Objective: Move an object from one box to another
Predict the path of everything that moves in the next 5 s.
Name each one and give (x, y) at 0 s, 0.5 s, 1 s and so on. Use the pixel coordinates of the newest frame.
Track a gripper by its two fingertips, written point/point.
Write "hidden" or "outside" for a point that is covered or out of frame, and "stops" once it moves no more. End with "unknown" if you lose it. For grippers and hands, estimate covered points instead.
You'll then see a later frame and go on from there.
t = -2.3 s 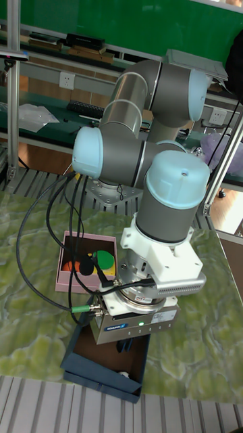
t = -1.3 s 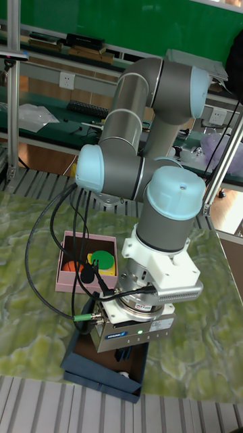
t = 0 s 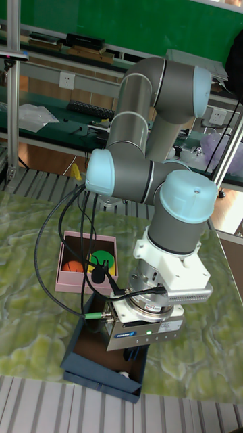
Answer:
dark blue box: (109, 347) (109, 347) (109, 347) (109, 347) (109, 347) (109, 347) (110, 347) (111, 348) (112, 349) (112, 351) (113, 353)
small soccer ball: (123, 379) (123, 379) (123, 379) (123, 379) (123, 379) (123, 379) (125, 380) (128, 380) (129, 381) (128, 384) (126, 387)
robot gripper: (126, 361)/(134, 359) (125, 360)/(133, 359) (124, 360)/(131, 358) (124, 358)/(133, 356) (125, 355)/(136, 352) (127, 351)/(140, 348) (125, 357)/(138, 352) (123, 363)/(136, 357) (118, 367)/(132, 361) (115, 371)/(130, 365) (115, 375)/(130, 369)

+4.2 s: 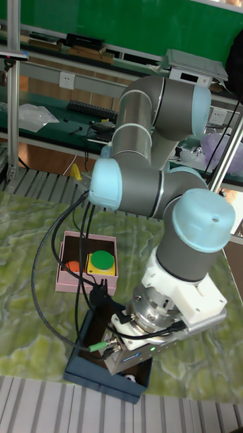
dark blue box: (112, 349) (112, 352) (113, 354) (113, 356) (113, 356) (113, 358) (112, 359) (112, 361) (112, 362) (113, 363) (113, 364)
small soccer ball: (129, 382) (127, 385) (126, 388) (125, 390) (126, 391) (126, 392) (127, 393) (128, 395) (128, 396) (129, 397) (130, 399)
robot gripper: (115, 369)/(129, 363) (115, 373)/(130, 367) (115, 377)/(131, 371) (116, 379)/(131, 373) (116, 382)/(131, 375) (115, 382)/(131, 375) (114, 382)/(130, 375) (114, 382)/(129, 375) (115, 384)/(131, 376) (117, 386)/(132, 378) (119, 388)/(134, 380)

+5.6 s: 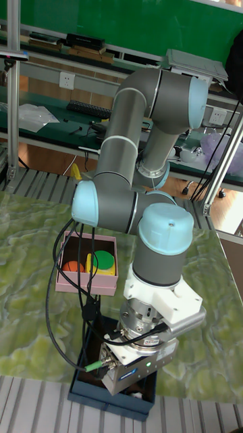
robot gripper: (124, 388)/(139, 380) (127, 386)/(139, 376) (129, 384)/(140, 372) (129, 380)/(139, 368) (129, 376)/(138, 364) (130, 373)/(137, 361) (131, 376)/(138, 363) (133, 379)/(140, 365) (135, 379)/(141, 365) (138, 378)/(144, 364) (140, 377)/(146, 363)

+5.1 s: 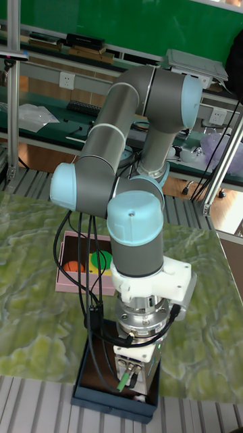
robot gripper: (141, 377)/(146, 363) (141, 378)/(146, 365) (140, 381)/(146, 367) (140, 383)/(146, 369) (142, 384)/(148, 371) (140, 386)/(146, 372) (137, 384)/(144, 371) (134, 377)/(141, 364) (134, 375)/(141, 362) (137, 381)/(144, 367) (137, 382)/(144, 368)

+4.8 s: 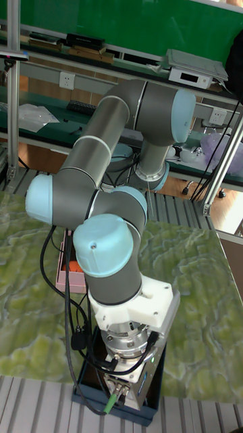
dark blue box: (122, 371) (122, 371) (122, 371) (122, 373) (121, 368) (121, 363) (122, 356) (124, 348) stops
small soccer ball: hidden hidden (142, 399) (141, 404) (141, 400) (141, 394) (142, 386) (144, 376) (144, 378) (144, 379) (144, 380)
robot gripper: (139, 384)/(145, 370) (133, 378)/(141, 365) (128, 372)/(136, 359) (125, 390)/(133, 376) (126, 386)/(136, 369) (126, 382)/(139, 359) (127, 376)/(143, 349) (129, 368)/(148, 337) (127, 371)/(145, 341) (125, 373)/(143, 344) (127, 379)/(146, 353)

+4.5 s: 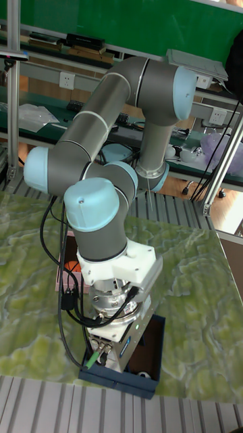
dark blue box: (124, 348) (124, 349) (124, 350) (125, 353) (128, 356) (128, 356) (129, 361) (130, 364) (131, 364) stops
small soccer ball: (144, 379) (144, 380) (144, 381) (146, 383) (150, 385) (150, 385) (148, 392) (148, 395) (150, 394) (153, 393) (154, 393)
robot gripper: (125, 373)/(143, 344) (127, 379)/(146, 353) (129, 384)/(149, 362) (133, 388)/(154, 367) (137, 390)/(158, 368) (136, 392)/(158, 372) (135, 394)/(156, 374) (134, 396)/(156, 376) (134, 396)/(156, 377) (135, 397)/(157, 379) (135, 397)/(157, 380)

